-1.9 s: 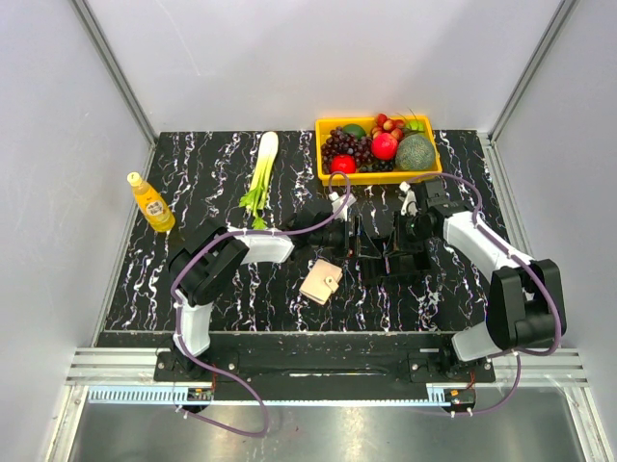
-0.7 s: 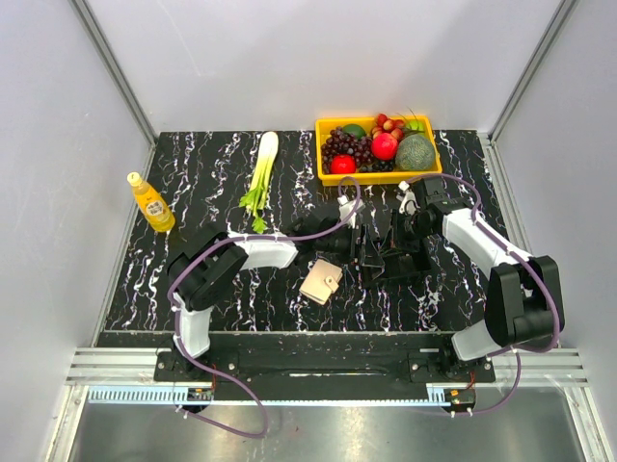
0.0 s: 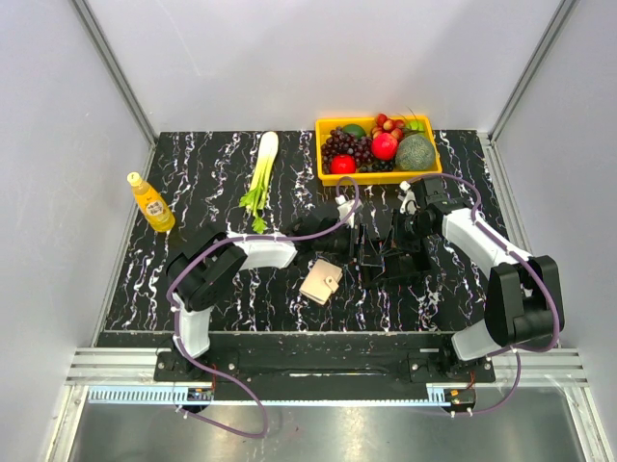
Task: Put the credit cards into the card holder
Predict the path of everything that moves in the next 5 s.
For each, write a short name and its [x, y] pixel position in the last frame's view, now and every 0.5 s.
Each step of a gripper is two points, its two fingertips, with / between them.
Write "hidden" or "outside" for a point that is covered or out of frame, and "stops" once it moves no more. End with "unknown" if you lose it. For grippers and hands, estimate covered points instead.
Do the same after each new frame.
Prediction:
black credit card: [376, 267] [377, 267] [378, 264] [379, 262] [370, 265] [361, 268] [354, 271] [350, 273] stops
left gripper: [383, 268]/[380, 257] [385, 266]/[382, 256] [385, 265]/[382, 255] [381, 263]/[379, 254] [347, 260]/[349, 251] [313, 257]/[319, 248] [289, 255]/[298, 245] [288, 255]/[296, 245] [287, 255]/[295, 245] [286, 255]/[295, 245] [305, 277]/[314, 264]
right gripper: [379, 253]/[384, 256] [380, 252]/[385, 255] [383, 251]/[388, 254] [385, 250]/[390, 252] [374, 252]/[379, 255] [362, 255]/[367, 258] [352, 259]/[357, 261] [348, 264]/[352, 267] [343, 270]/[348, 273] [341, 271]/[346, 274] [343, 266]/[349, 269]

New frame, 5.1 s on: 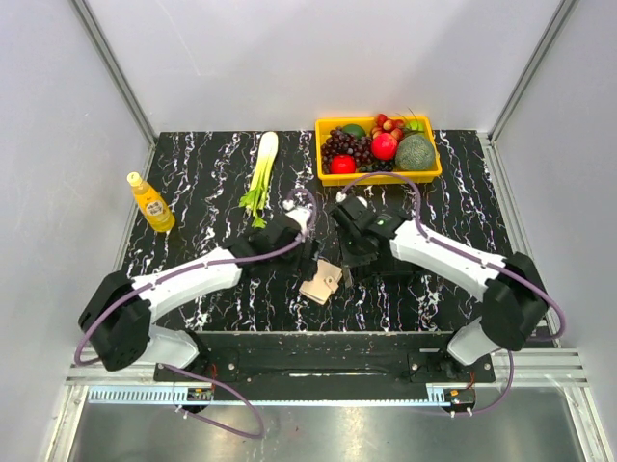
beige card holder with blue sleeves: [321, 281] hidden hidden hidden hidden hidden [302, 265] [301, 266] [311, 271] [305, 274] [292, 279]
black credit card: [347, 275] [367, 268] hidden hidden hidden [371, 268] [341, 260] [329, 254] [320, 261] [298, 267] [285, 272]
left gripper: [308, 280]/[317, 267] [327, 308]/[340, 289] [331, 311]/[345, 291] [329, 309]/[343, 291] [326, 303]/[338, 287] [311, 290]/[321, 277] [287, 275]/[294, 264] [286, 273]/[295, 265] [284, 284]/[297, 274] [277, 283]/[290, 270] [271, 286]/[283, 276]
right gripper: [343, 266]/[349, 268] [365, 256]/[370, 259] [373, 261]/[378, 264] [376, 263]/[381, 266] [378, 267]/[383, 270] [372, 265]/[377, 269] [340, 253]/[343, 258] [325, 251]/[328, 256] [317, 255]/[320, 259] [300, 259]/[304, 263] [288, 266]/[293, 269]

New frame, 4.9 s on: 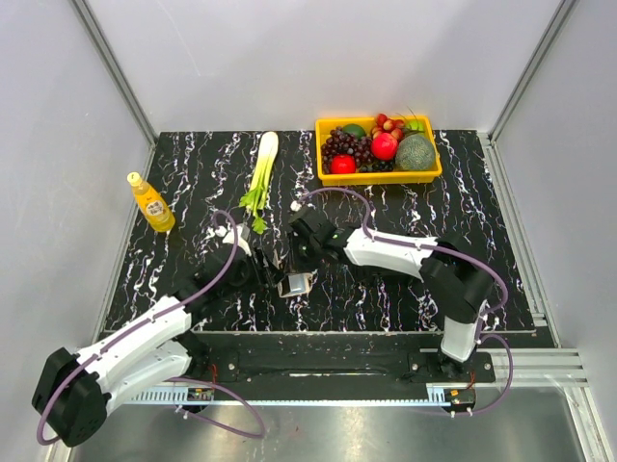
beige card holder with blue sleeves: [293, 279] [286, 279] [281, 281] [279, 283] [282, 283] [283, 283] [279, 282] [280, 285] [286, 285] stops
black credit card: [286, 271] [280, 277] [278, 280] [280, 282] [296, 279] [305, 278] [303, 281] [302, 281] [299, 279] [292, 282] [288, 284]
left gripper: [273, 287]/[284, 276] [265, 284]/[276, 273] [264, 283]/[274, 273] [263, 285]/[273, 275] [262, 284]/[273, 275] [258, 286]/[267, 277] [250, 290]/[257, 281] [247, 297]/[255, 289] [251, 297]/[259, 290] [254, 295]/[263, 287] [259, 294]/[269, 285]
right gripper: [289, 266]/[294, 269] [281, 270]/[286, 272] [279, 272]/[283, 274] [280, 272]/[285, 274] [295, 269]/[300, 271] [306, 267]/[310, 270] [306, 269]/[310, 272] [306, 270]/[310, 273] [301, 269]/[305, 272] [295, 272]/[299, 275] [292, 274]/[295, 277]

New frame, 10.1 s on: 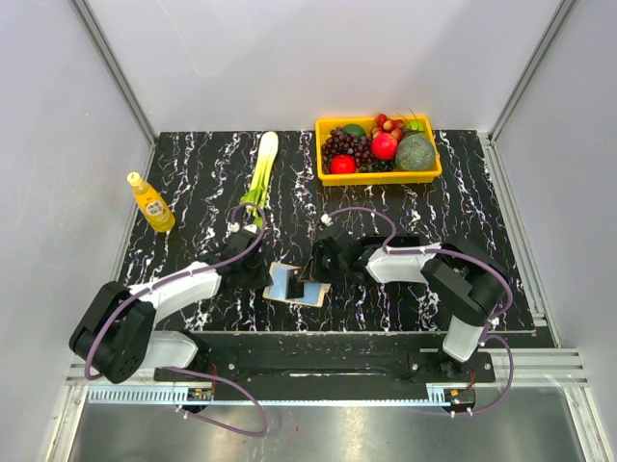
beige card holder with blue sleeves: [295, 285] [299, 286] [302, 284] [303, 285] [302, 284] [307, 286] [315, 290] [322, 293] [324, 294] stops
black credit card: [295, 283] [298, 283] [296, 282] [292, 281] [290, 280] [294, 282] [301, 285] [308, 288] [309, 289] stops
left gripper: [262, 289]/[272, 283] [262, 287]/[272, 280] [265, 286]/[275, 279] [267, 287]/[277, 279] [267, 289]/[276, 280] [270, 291]/[280, 281] [275, 292]/[285, 283] [280, 293]/[291, 285] [281, 294]/[292, 286] [281, 294]/[292, 287] [279, 298]/[290, 292]
right gripper: [299, 278]/[303, 281] [303, 278]/[307, 282] [302, 278]/[306, 282] [299, 278]/[302, 283] [296, 277]/[299, 282] [300, 279]/[304, 284] [307, 281]/[311, 286] [314, 282]/[319, 288] [310, 283]/[317, 289] [315, 285]/[321, 290] [321, 280]/[328, 286]

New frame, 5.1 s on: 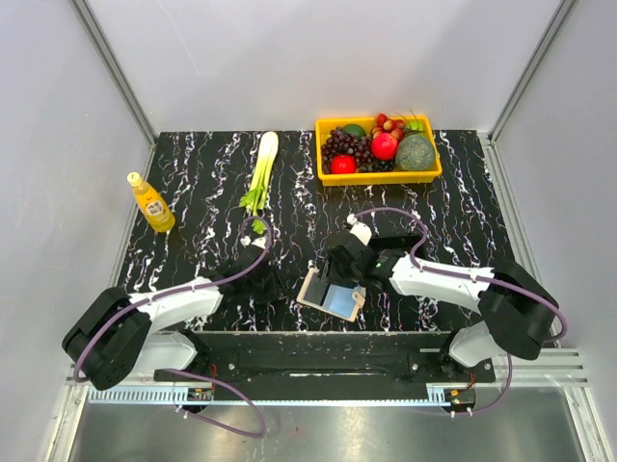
left gripper: [278, 299]/[289, 294] [284, 297]/[296, 291] [290, 296]/[304, 288] [291, 295]/[306, 288] [285, 295]/[296, 286] [284, 288]/[295, 278] [286, 291]/[298, 283] [288, 294]/[302, 288] [284, 294]/[295, 285] [286, 284]/[298, 276] [285, 284]/[297, 276]
right gripper: [322, 278]/[330, 284] [320, 282]/[327, 288] [317, 287]/[325, 293] [316, 286]/[324, 292] [326, 280]/[333, 286] [327, 280]/[335, 286] [320, 283]/[328, 289] [313, 287]/[321, 292] [319, 275]/[327, 282] [370, 253]/[379, 259] [380, 259]/[393, 264]

